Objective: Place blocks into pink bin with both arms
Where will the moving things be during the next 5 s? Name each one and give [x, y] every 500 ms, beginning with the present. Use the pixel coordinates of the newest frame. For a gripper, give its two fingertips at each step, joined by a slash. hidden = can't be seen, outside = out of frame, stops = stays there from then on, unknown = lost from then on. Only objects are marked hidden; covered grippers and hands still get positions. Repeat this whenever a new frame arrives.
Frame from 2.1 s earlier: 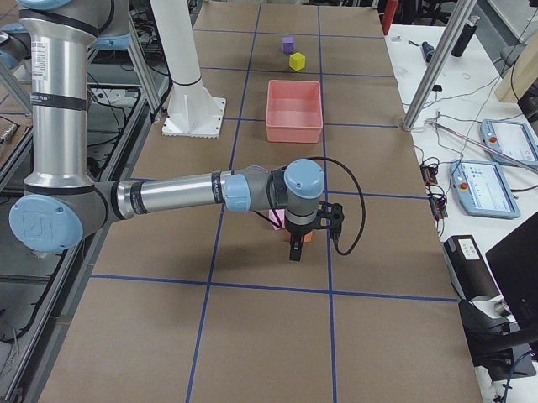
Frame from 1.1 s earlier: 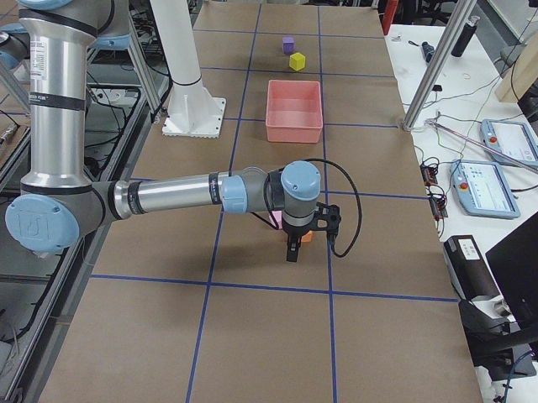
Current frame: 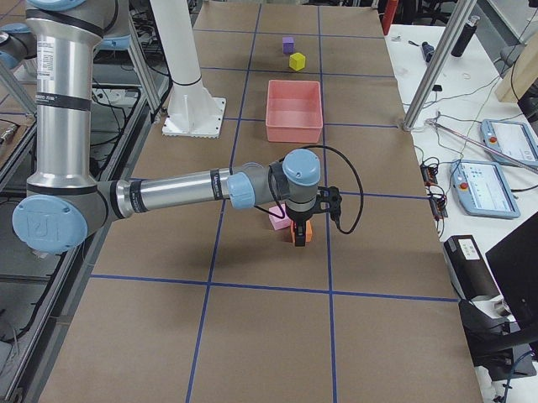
pink block: [278, 217] [278, 217] [278, 217] [278, 217] [278, 217] [278, 217] [278, 217] [279, 218] [283, 211] [289, 197] [296, 166]
robot's right gripper: [298, 215]/[299, 242] [290, 210]/[293, 234] [280, 206]/[285, 229] [274, 204]/[279, 226] [277, 205]/[282, 226] [277, 204]/[283, 225] [276, 204]/[282, 224] [276, 206]/[282, 225] [277, 209]/[281, 222] [285, 190]/[288, 201] [302, 144]/[303, 154]

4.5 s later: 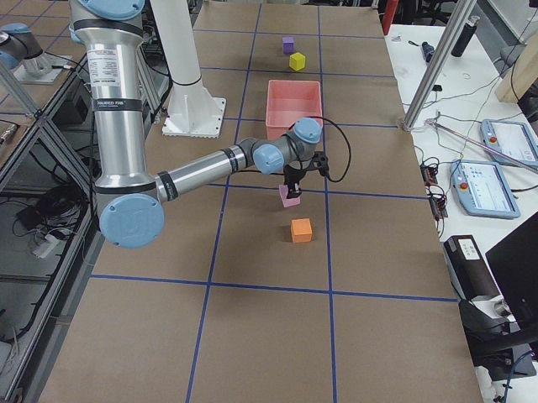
pink block: [289, 196] [297, 163] [304, 131] [305, 116] [298, 116] [297, 118] [298, 122] [298, 122] [298, 122] hidden hidden
yellow block: [297, 61] [297, 61] [297, 61] hidden hidden hidden hidden hidden hidden hidden [306, 69]
robot's left gripper: outside outside/[308, 3] [307, 15]/[311, 19] [303, 34]/[310, 39] [296, 48]/[303, 54] [295, 50]/[302, 57] [293, 52]/[301, 59] [293, 54]/[299, 60] [293, 56]/[297, 61] [293, 52]/[298, 55] [302, 56]/[308, 57]
robot's right gripper: [286, 187]/[289, 198] [303, 139]/[303, 150] [307, 108]/[305, 118] [300, 104]/[298, 113] [295, 108]/[293, 117] [295, 109]/[293, 119] [297, 105]/[293, 121] [298, 103]/[294, 120] [299, 103]/[294, 119] [304, 104]/[299, 122] [314, 120]/[308, 139]

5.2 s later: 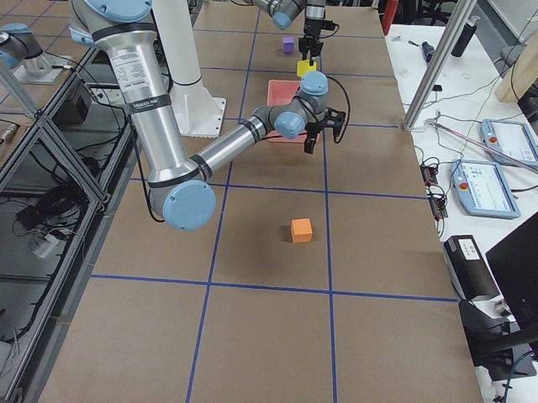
orange block: [301, 230] [301, 230] [301, 230] [301, 230] [301, 230] [301, 230] [301, 230] [302, 225] [313, 180] [312, 148] [295, 131]
yellow block: [306, 69] [300, 80] [294, 91] [292, 98] [291, 101] stops
robot's left gripper: [302, 65]/[309, 67] [291, 87]/[297, 90] [288, 92]/[294, 96] [287, 92]/[294, 97] [287, 91]/[295, 96] [286, 89]/[296, 95] [286, 88]/[296, 95] [288, 83]/[298, 89] [288, 57]/[292, 62] [294, 31]/[292, 38] [301, 20]/[299, 27]
robot's right gripper: [317, 133]/[310, 152] [316, 165]/[312, 185] [306, 189]/[304, 210] [302, 201]/[303, 222] [301, 212]/[305, 232] [301, 218]/[305, 238] [303, 219]/[306, 239] [303, 218]/[305, 230] [319, 178]/[320, 191] [316, 127]/[313, 138] [291, 103]/[288, 113]

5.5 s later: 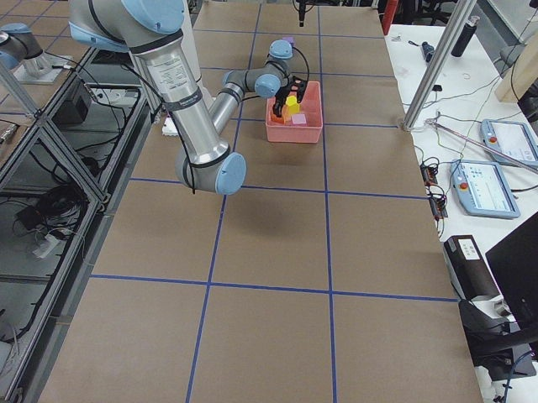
purple block: [288, 44] [288, 44] [288, 44] [288, 44] [288, 44] hidden hidden hidden hidden hidden [286, 80]
robot's left gripper: [302, 19]/[301, 27] [301, 21]/[302, 29] [294, 31]/[296, 39] [289, 36]/[291, 45] [288, 36]/[290, 45] [287, 36]/[288, 45] [286, 37]/[288, 46] [288, 41]/[290, 47] [295, 47]/[299, 50] [293, 58]/[298, 61] [281, 82]/[287, 85]
robot's right gripper: [283, 108]/[279, 117] [282, 110]/[279, 119] [286, 102]/[280, 117] [290, 100]/[284, 116] [291, 100]/[285, 116] [293, 98]/[288, 114] [296, 95]/[289, 112] [300, 95]/[293, 112] [307, 113]/[299, 131] [309, 138]/[303, 159] [309, 143]/[303, 164]

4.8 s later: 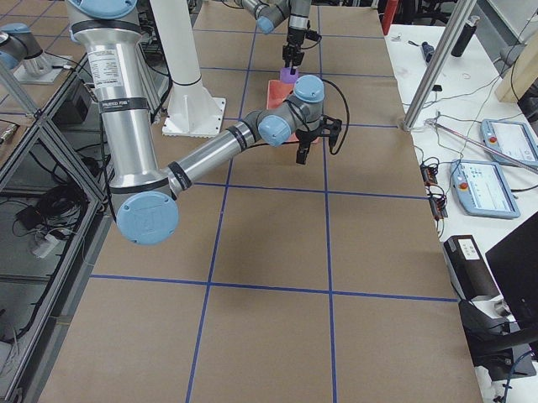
purple block: [288, 76] [283, 88] [277, 100] stops
robot's left gripper: [284, 76]/[289, 80] [280, 84]/[286, 88] [280, 79]/[289, 85] [282, 60]/[289, 65] [290, 28]/[290, 34] [300, 5]/[297, 12] stops
robot's right gripper: [309, 142]/[303, 163] [310, 144]/[303, 164] [310, 143]/[304, 164] [312, 156]/[306, 177] [308, 193]/[305, 217] [294, 219]/[293, 246] [291, 225]/[291, 253] stops

